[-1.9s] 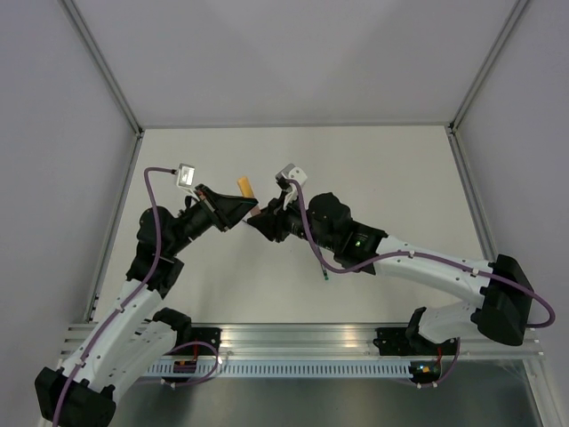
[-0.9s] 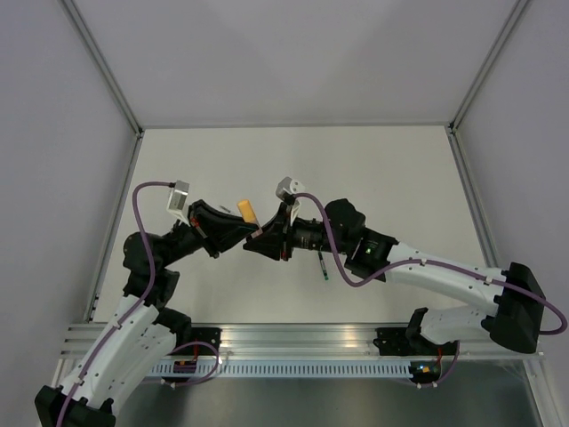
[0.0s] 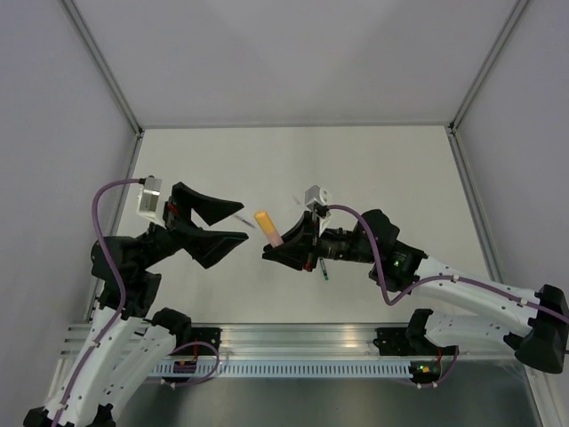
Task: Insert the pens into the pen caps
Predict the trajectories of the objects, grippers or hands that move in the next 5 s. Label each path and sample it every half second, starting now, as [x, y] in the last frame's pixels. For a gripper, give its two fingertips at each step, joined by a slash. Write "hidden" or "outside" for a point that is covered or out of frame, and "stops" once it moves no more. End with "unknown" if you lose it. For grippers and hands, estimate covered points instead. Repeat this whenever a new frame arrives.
orange highlighter: [270, 231] [271, 236] [269, 237] [267, 227] [265, 213] [263, 221] [262, 226] [260, 230] [256, 229] [253, 225] [254, 220]
robot's left gripper: [243, 204]/[247, 230] [262, 192]/[263, 203] [260, 208]/[260, 213] [262, 218]/[262, 218] [262, 219]/[261, 235] [249, 202]/[250, 230] [255, 192]/[258, 212] [258, 210]/[258, 211] [254, 209]/[254, 209] [249, 205]/[249, 205] [248, 202]/[248, 202]
robot's right gripper: [263, 253]/[264, 249] [267, 256]/[268, 252] [263, 254]/[264, 250] [260, 250]/[261, 246] [256, 235]/[257, 231] [255, 244]/[256, 240] [255, 250]/[255, 246] [252, 254]/[252, 251] [251, 251]/[252, 247] [247, 246]/[248, 242] [253, 237]/[254, 233]

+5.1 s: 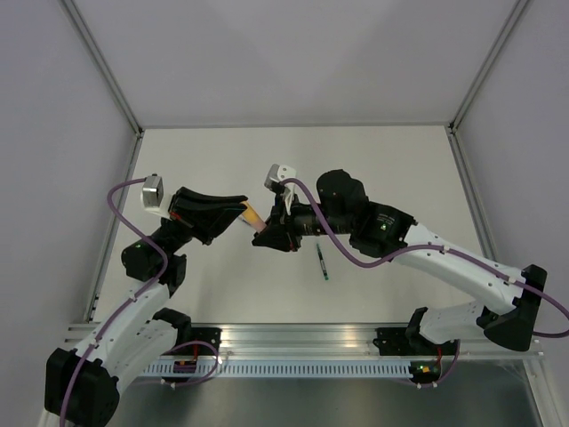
orange highlighter: [254, 219] [256, 211] [270, 203] [301, 223] [304, 242] [307, 256] hidden hidden [311, 262] stops
robot's left gripper: [248, 202]/[248, 202] [245, 200]/[245, 200] [260, 187]/[261, 206] [254, 192]/[269, 203] [231, 224]/[253, 223] [224, 224]/[248, 222] [224, 223]/[247, 221] [224, 223]/[247, 221] [225, 228]/[248, 225] [230, 212]/[248, 197] [233, 229]/[247, 214]
robot's right gripper: [253, 237]/[255, 233] [255, 224]/[257, 220] [252, 198]/[254, 194] [300, 235]/[303, 233] [299, 251]/[303, 250] [301, 262]/[304, 261] [300, 262]/[306, 261] [301, 261]/[306, 260] [302, 242]/[309, 240] [311, 229]/[318, 227] [316, 228]/[324, 226]

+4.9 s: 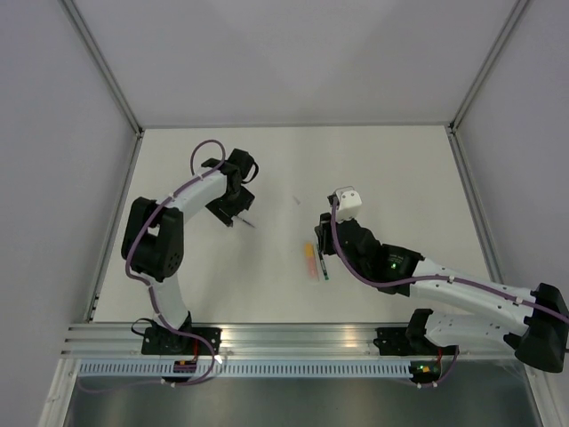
thin white and purple pen: [238, 217] [238, 216] [233, 224] [241, 229] [260, 222] [260, 226] [256, 228] [254, 229] [248, 230] [221, 223] [222, 224]
robot's left gripper: [232, 225]/[245, 210] [240, 234]/[251, 221] [246, 226]/[246, 226] [246, 247]/[246, 247] [262, 237]/[262, 237] [264, 246]/[264, 246] [260, 241]/[269, 247] [268, 241]/[268, 241] [262, 236]/[262, 236] [238, 227]/[238, 227] [236, 229]/[236, 229]
robot's right gripper: [316, 228]/[324, 226] [317, 229]/[324, 227] [314, 231]/[323, 229] [300, 234]/[313, 229] [262, 230]/[283, 222] [256, 223]/[263, 220] [250, 221]/[250, 221] [247, 224]/[247, 224] [276, 201]/[288, 196] [284, 184]/[293, 180] [292, 198]/[301, 193]

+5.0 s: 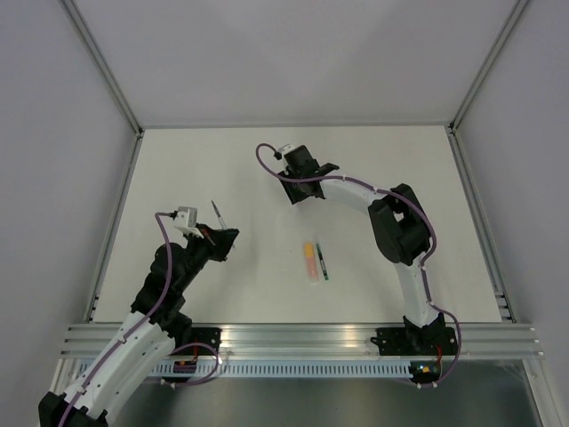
thin white and purple pen: [222, 224] [222, 224] [221, 224] [221, 224] [217, 224] [214, 224] [212, 225] [212, 225] [231, 230] [247, 242] [250, 247]
small clear pen cap: hidden hidden hidden hidden hidden hidden [293, 246] [293, 246] hidden [262, 175] [246, 192]
robot's left gripper: [236, 229]/[236, 229] [237, 230]/[237, 230] [235, 229]/[235, 229] [234, 229]/[234, 229] [231, 228]/[231, 228] [227, 227]/[227, 227] [226, 228]/[226, 228] [225, 228]/[225, 228] [242, 234]/[242, 234] [265, 251]/[265, 251] [266, 257]/[266, 257]
robot's right gripper: [292, 198]/[301, 193] [295, 203]/[302, 199] [295, 204]/[295, 204] [293, 240]/[293, 240] [291, 238]/[293, 237] [293, 241]/[295, 240] [290, 243]/[295, 240] [289, 243]/[292, 241] [285, 234]/[285, 234] [271, 167]/[271, 167] [244, 192]/[244, 192]

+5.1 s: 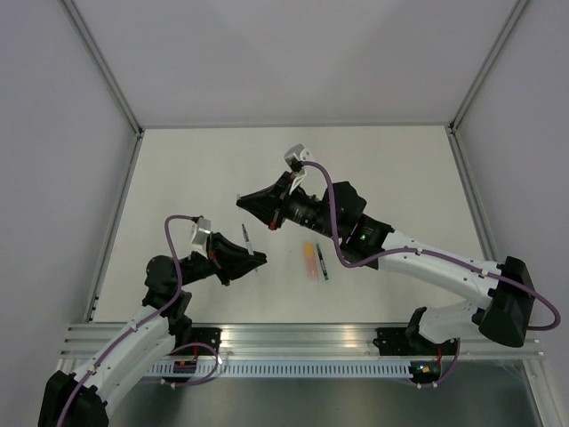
small clear pen cap: [239, 198] [236, 207] [236, 210] [241, 214] [242, 214] [242, 214] [240, 212] [239, 213] [240, 216] [241, 220] [243, 227]
robot's right gripper: [240, 199]/[240, 199] [238, 208]/[238, 208] [237, 210]/[237, 210] [242, 213]/[242, 213] [242, 215]/[242, 215] [243, 215]/[243, 215] [241, 211]/[241, 211] [240, 214]/[240, 214] [241, 215]/[241, 215] [242, 218]/[242, 218] [244, 229]/[244, 229]

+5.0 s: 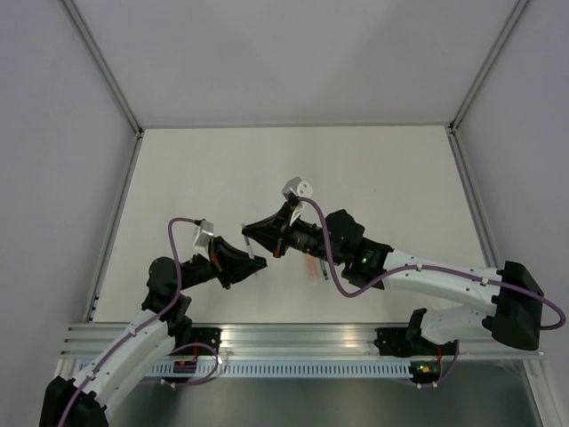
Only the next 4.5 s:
thin white and purple pen: [251, 253] [251, 257] [256, 264] [257, 264] [257, 246] [263, 247] [277, 258] [297, 264] stops
small clear pen cap: [244, 228] [245, 233] [252, 240] [253, 240] [254, 221] [261, 225] [273, 237] [292, 243] [299, 241] [297, 242]
robot's left gripper: [266, 260]/[266, 260] [266, 264]/[266, 264] [268, 274]/[268, 274] [269, 270]/[269, 270] [269, 251]/[269, 251] [271, 260]/[271, 260] [283, 270]/[283, 270] [289, 274]/[294, 272] [287, 271]/[293, 269] [272, 230]/[296, 234]
robot's right gripper: [244, 229]/[244, 229] [244, 235]/[244, 235] [252, 245]/[252, 245] [253, 257]/[253, 257] [276, 254]/[276, 254] [333, 233]/[333, 233] [339, 236]/[340, 236] [342, 236]/[344, 236] [337, 239]/[343, 237] [308, 253]/[337, 242]

